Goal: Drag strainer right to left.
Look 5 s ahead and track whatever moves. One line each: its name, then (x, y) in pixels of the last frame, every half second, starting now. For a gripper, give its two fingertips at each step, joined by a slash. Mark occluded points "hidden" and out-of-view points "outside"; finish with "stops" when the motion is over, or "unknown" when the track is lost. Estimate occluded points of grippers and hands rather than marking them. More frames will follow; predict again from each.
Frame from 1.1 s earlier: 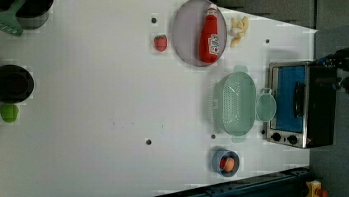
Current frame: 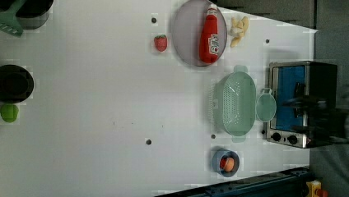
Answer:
green oval strainer: (236, 104) (236, 104) (235, 104) (232, 103) (226, 102) (214, 104) (199, 105) (184, 105) (169, 104) (156, 104) (145, 103)
black robot gripper: (283, 103)/(292, 128) (235, 100)/(243, 123) (224, 92)/(227, 115) (219, 93)/(219, 117) (214, 93)/(214, 117) (202, 95)/(202, 120) (185, 96)/(186, 122) (167, 95)/(168, 123) (149, 93)/(152, 121) (136, 92)/(139, 120) (124, 92)/(127, 120)

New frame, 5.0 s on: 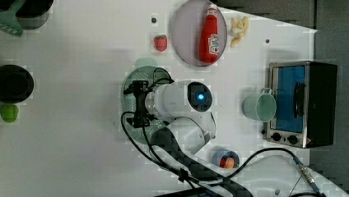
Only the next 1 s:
green oval strainer: (146, 103) (137, 104) (132, 107)
black robot gripper: (124, 92)/(128, 120) (116, 93)/(118, 122) (114, 104)/(122, 132)

